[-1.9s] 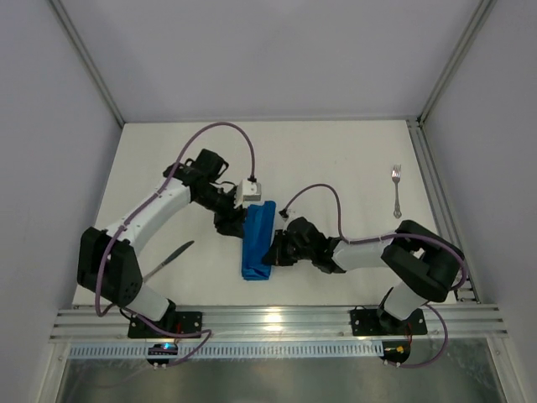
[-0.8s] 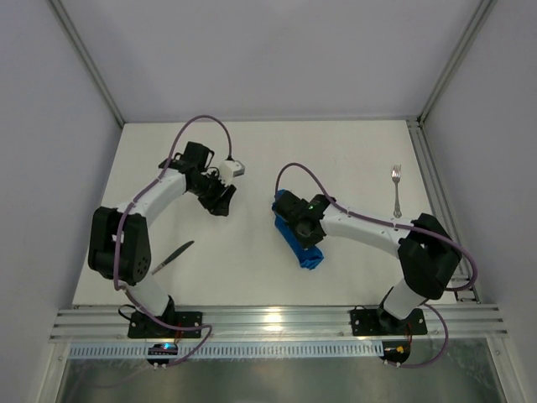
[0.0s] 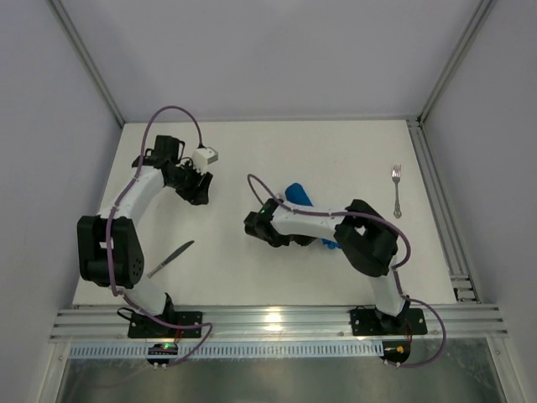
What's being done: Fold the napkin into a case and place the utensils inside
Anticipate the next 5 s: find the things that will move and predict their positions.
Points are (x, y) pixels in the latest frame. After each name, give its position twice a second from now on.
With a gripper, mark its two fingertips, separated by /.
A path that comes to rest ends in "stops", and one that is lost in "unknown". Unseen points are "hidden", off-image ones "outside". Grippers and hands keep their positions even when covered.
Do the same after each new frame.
blue napkin: (310, 217) (271, 243) (271, 243) (271, 243) (271, 244) (269, 244) stops
silver fork: (397, 191) (397, 191) (397, 191) (397, 191) (397, 191) (397, 191) (397, 191) (397, 191) (397, 190) (388, 187) (297, 164)
robot's left gripper: (200, 195)/(208, 202) (194, 193)/(203, 200) (194, 195)/(203, 202) (200, 187)/(210, 193) (234, 214)/(244, 221) (236, 220)/(239, 222) (235, 198)/(242, 204) (176, 153)/(196, 163) (165, 200)/(182, 206) (172, 203)/(187, 208) (217, 213)/(228, 216)
robot's right gripper: (325, 229)/(325, 229) (285, 263)/(285, 263) (275, 273)/(279, 254) (261, 275)/(272, 262) (296, 254)/(306, 252) (285, 260)/(291, 258) (276, 245)/(286, 240) (383, 146)/(407, 156) (391, 191)/(403, 196) (397, 193)/(397, 193) (294, 164)/(294, 164)

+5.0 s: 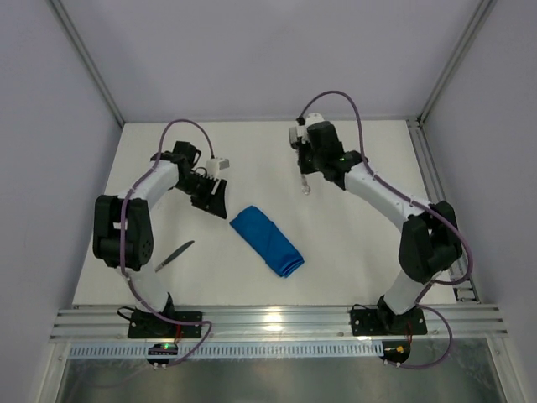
silver fork: (300, 161) (274, 189) (248, 217) hidden hidden hidden hidden hidden (262, 240) stops
silver table knife: (164, 264) (164, 264) (164, 264) (164, 264) (164, 264) (164, 264) (164, 264) (164, 264) (164, 264) (164, 264) (171, 253)
robot's left gripper: (216, 213)/(226, 217) (230, 213)/(240, 215) (236, 219)/(240, 220) (240, 221)/(240, 221) (241, 218)/(241, 218) (241, 218)/(241, 218) (241, 218)/(241, 218) (232, 211)/(239, 213) (157, 241)/(173, 255) (150, 261)/(164, 276) (158, 268)/(158, 268)
robot's right gripper: (303, 163)/(303, 163) (254, 199)/(254, 199) (248, 218)/(248, 218) (251, 225)/(251, 225) (257, 232)/(257, 232) (265, 241)/(265, 241) (268, 245)/(268, 245) (264, 248)/(275, 238) (257, 228)/(272, 215) (266, 230)/(282, 218) (268, 227)/(284, 216)

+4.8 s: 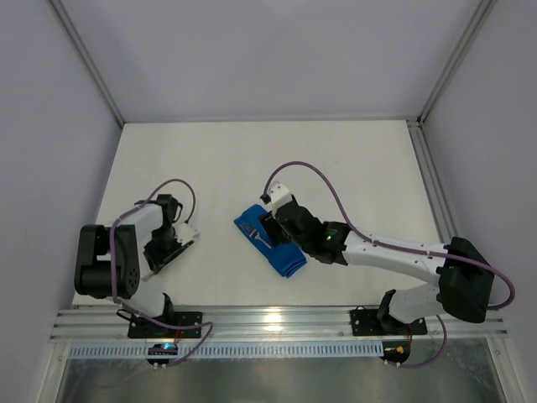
silver table knife: (164, 264) (181, 236) (200, 200) (209, 168) (211, 170) (212, 174) (213, 177) (216, 176) (227, 175) (256, 192) (257, 197)
robot's left gripper: (154, 269)/(157, 272) (176, 238)/(177, 238) (198, 211)/(199, 211) (209, 181)/(210, 182) (213, 183)/(213, 184) (213, 189)/(214, 189) (214, 191)/(214, 192) (214, 191)/(214, 192) (202, 188)/(210, 193) (225, 221)/(234, 223) (229, 218)/(238, 220)
robot's right gripper: (268, 228)/(284, 216) (270, 229)/(286, 217) (259, 229)/(275, 215) (243, 196)/(255, 174) (217, 209)/(221, 190) (220, 196)/(223, 179) (210, 182)/(211, 165) (208, 183)/(208, 180) (223, 178)/(224, 177) (257, 198)/(259, 197) (256, 201)/(257, 201)

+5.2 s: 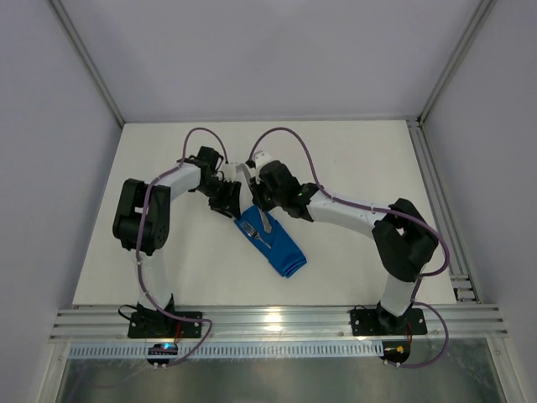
blue napkin: (270, 241) (272, 242) (273, 243) (274, 245) (274, 244) (274, 244) (274, 243) (274, 243) (273, 243) (274, 239) (291, 210)
silver fork: (262, 240) (263, 240) (263, 241) (265, 243) (265, 242) (265, 241) (265, 240) (265, 240) (265, 240) (265, 235) (284, 207)
silver table knife: (257, 198) (257, 202) (258, 209) (260, 213) (265, 221) (270, 230) (274, 236) (276, 239) (276, 239) (276, 234) (295, 207)
robot's left gripper: (233, 217)/(241, 218) (240, 220)/(242, 220) (242, 221)/(243, 221) (244, 221)/(244, 221) (245, 220)/(246, 220) (246, 219)/(246, 219) (246, 218)/(246, 218) (246, 218)/(246, 218) (246, 217)/(247, 217) (247, 212)/(247, 212) (227, 189)/(232, 189)
robot's right gripper: (256, 201)/(257, 200) (257, 206)/(259, 205) (257, 212)/(258, 211) (260, 219)/(261, 217) (272, 235)/(273, 234) (276, 241)/(277, 240) (265, 226)/(270, 223) (266, 224)/(274, 218) (285, 237)/(293, 235) (282, 236)/(283, 236) (286, 229)/(286, 229)

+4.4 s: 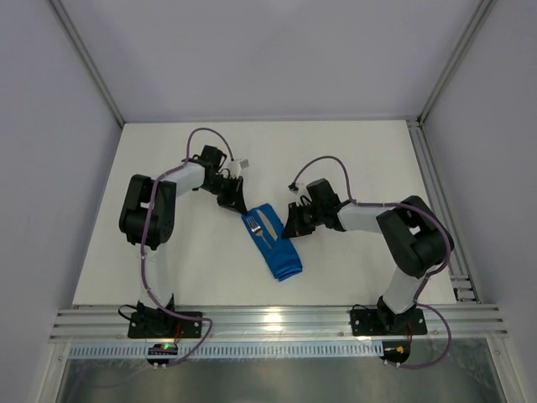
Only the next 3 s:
blue napkin: (272, 242) (290, 213) (307, 185) (341, 162) (357, 156) stops
silver fork: (263, 238) (282, 210) (301, 182) (336, 160) (352, 153) stops
silver table knife: (274, 237) (293, 210) (311, 183) (345, 161) (361, 155) stops
robot's left gripper: (247, 213)/(247, 213) (233, 192)/(237, 192) (215, 185)/(219, 185) (200, 184)/(204, 184) (191, 185)/(209, 187) (169, 190)/(194, 195) (128, 222)/(160, 227)
robot's right gripper: (283, 236)/(283, 236) (284, 231)/(284, 231) (311, 189)/(311, 189) (354, 161)/(354, 161) (359, 151)/(374, 157) (405, 147)/(433, 156) (409, 214)/(436, 232)

